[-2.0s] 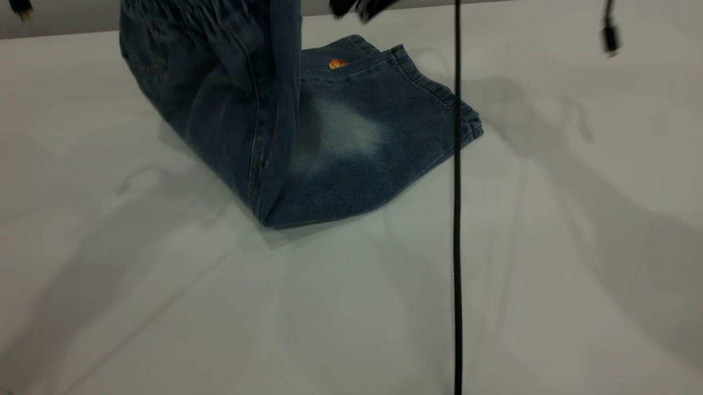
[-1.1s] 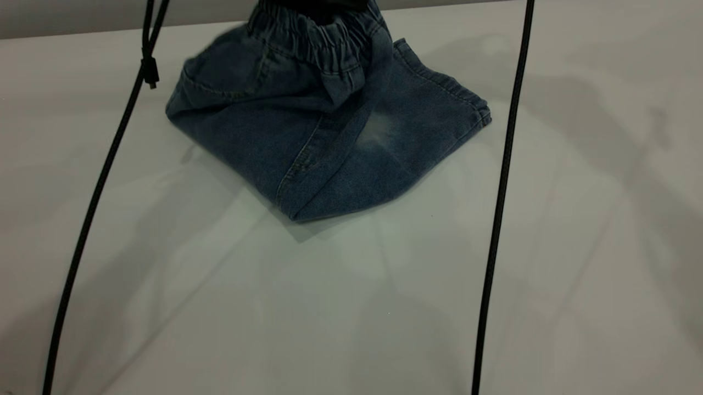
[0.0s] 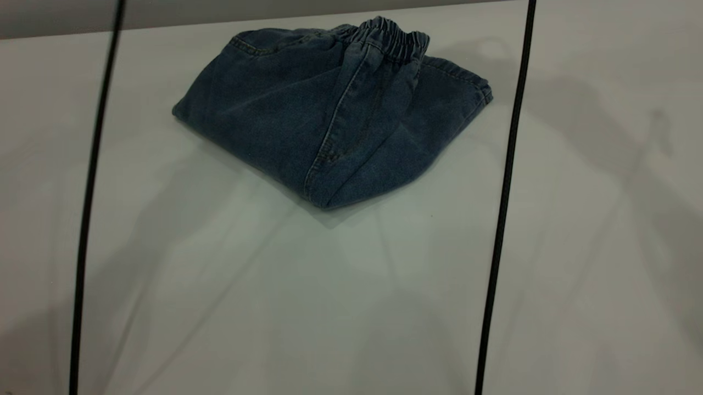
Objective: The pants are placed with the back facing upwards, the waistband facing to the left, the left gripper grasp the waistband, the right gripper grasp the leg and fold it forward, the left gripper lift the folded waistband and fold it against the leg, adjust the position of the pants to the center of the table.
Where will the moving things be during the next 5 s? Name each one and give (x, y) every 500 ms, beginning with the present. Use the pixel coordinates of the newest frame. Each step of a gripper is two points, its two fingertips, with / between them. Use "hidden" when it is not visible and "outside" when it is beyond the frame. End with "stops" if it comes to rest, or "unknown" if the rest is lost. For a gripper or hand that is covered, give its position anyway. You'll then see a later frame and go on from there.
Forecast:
blue denim pants: (330, 110) (330, 110) (330, 110) (330, 111) (337, 118) (343, 141) (327, 160) (319, 165) (342, 162) (353, 161) (354, 161)
robot's right gripper: outside outside (278, 39)/(301, 24) (300, 106)/(325, 76) (313, 146)/(342, 122) (311, 162)/(356, 154) (239, 155)/(287, 169) (260, 147)/(306, 161) (291, 146)/(334, 161) (294, 71)/(343, 84) outside

